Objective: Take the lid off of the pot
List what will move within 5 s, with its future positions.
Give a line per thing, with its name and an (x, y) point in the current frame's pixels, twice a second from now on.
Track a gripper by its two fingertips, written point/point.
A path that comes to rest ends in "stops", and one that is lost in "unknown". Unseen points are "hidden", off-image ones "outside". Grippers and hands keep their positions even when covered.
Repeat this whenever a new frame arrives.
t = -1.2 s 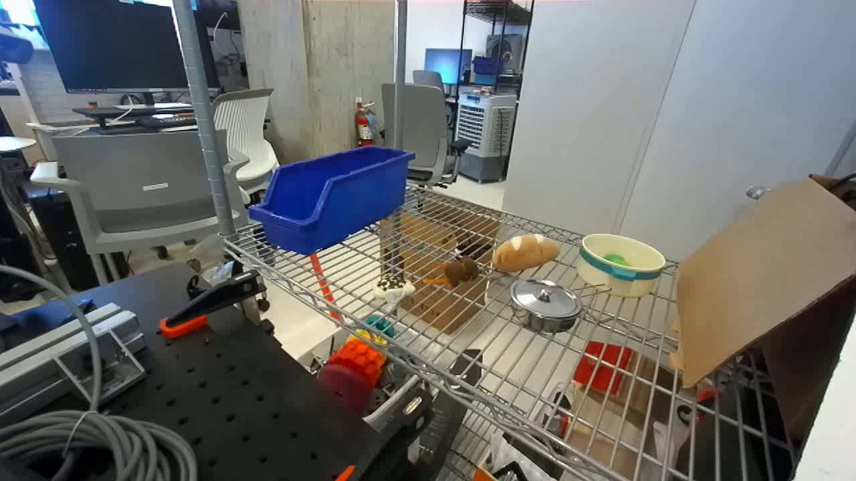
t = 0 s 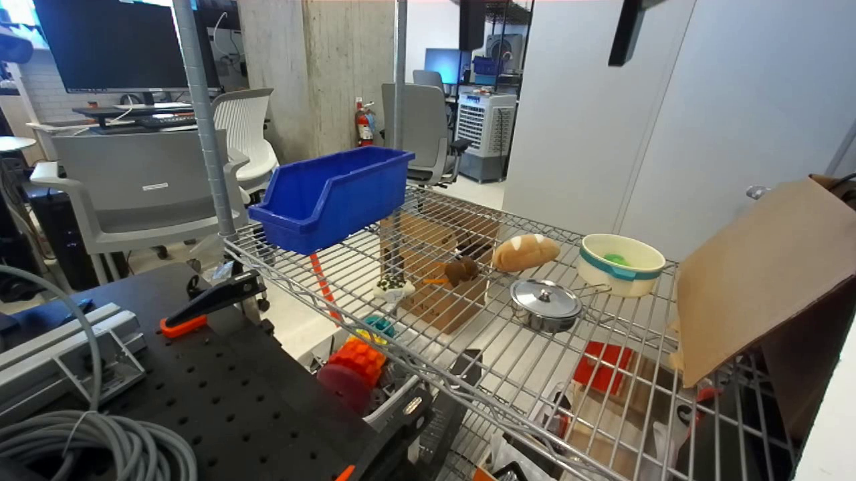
silver pot lid: (546, 298) (546, 298) (546, 298) (546, 298) (546, 298) (546, 298) (547, 297) (550, 274) (509, 311) (481, 323) (469, 329)
gripper: (617, 63)/(479, 52) (631, 176)/(531, 161) (625, 261)/(551, 238) (598, 280)/(539, 256) (579, 294)/(528, 271) (560, 300)/(533, 287) (556, 295)/(545, 290) (560, 272)/(548, 267) (524, 311)/(510, 306) (484, 321)/(471, 317) (475, 331)/(463, 326)

